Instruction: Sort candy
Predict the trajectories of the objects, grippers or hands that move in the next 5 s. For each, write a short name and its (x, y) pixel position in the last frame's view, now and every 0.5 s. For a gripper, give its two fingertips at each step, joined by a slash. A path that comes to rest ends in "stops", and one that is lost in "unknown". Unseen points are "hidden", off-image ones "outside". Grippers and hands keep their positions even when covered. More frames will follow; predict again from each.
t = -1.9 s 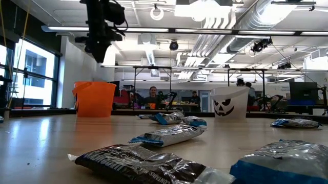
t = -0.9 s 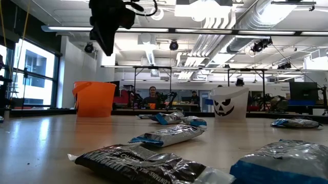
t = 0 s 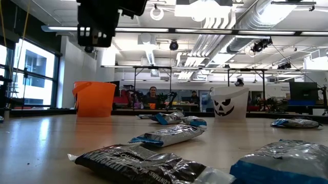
brown Hershey's candy bar: (151, 166) (151, 166) (151, 166) (151, 166) (151, 166) (151, 166) (152, 167) (163, 166) (170, 162) (147, 155) (139, 100)
blue and silver candy bar: (284, 164) (284, 164) (284, 164) (284, 164) (284, 164) (285, 164) (286, 164) (292, 163) (292, 162) (290, 162) (289, 162)
robot's left gripper: (109, 31)/(111, 20) (45, 57)/(32, 44) (111, 10)/outside (146, 55)/(132, 32) (153, 106)/(139, 89) (128, 145)/(109, 135) (128, 167)/(109, 165) outside outside (131, 163)/(128, 162) (116, 104)/(113, 100)

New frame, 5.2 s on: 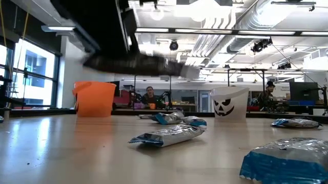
brown Hershey's candy bar: (141, 65) (137, 2) (141, 11) (128, 38) (115, 61) (103, 73) (101, 75) hidden hidden hidden hidden
robot's left gripper: (122, 62)/(120, 56) (132, 5)/(131, 1) (142, 16)/(143, 14) (126, 43)/(127, 43) (111, 60)/(112, 60) (97, 71)/(99, 71) (95, 73)/(99, 72) (89, 72)/(94, 70) (75, 62)/(80, 61) (62, 48)/(72, 44) outside

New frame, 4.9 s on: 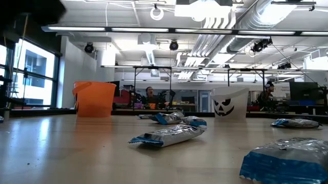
dark wrapped candy bar: hidden hidden hidden hidden hidden hidden (42, 64) (97, 47) (98, 58) (98, 64) hidden
robot's left gripper: outside outside outside outside outside outside (51, 68)/(55, 66) (103, 48)/(105, 47) (101, 61)/(102, 61) (103, 67)/(105, 67) (104, 69)/(108, 67)

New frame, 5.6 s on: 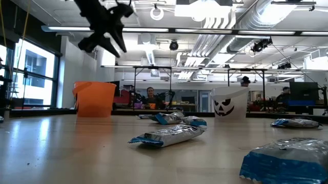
robot's left gripper: (120, 56)/(125, 52) (105, 48)/(114, 42) (1, 50)/(10, 41) outside outside outside outside outside outside outside outside

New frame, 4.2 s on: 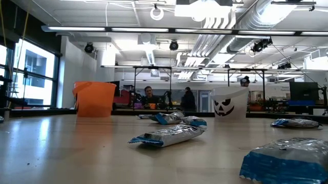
robot's left gripper: outside outside outside outside outside outside outside outside (124, 15)/(125, 14) (118, 57)/(119, 57) (103, 70)/(105, 70)

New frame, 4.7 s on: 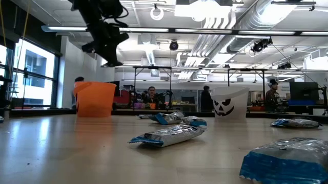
robot's left gripper: (115, 65)/(116, 65) (100, 71)/(104, 71) (91, 74)/(97, 72) (56, 49)/(63, 46) outside outside outside outside outside outside outside

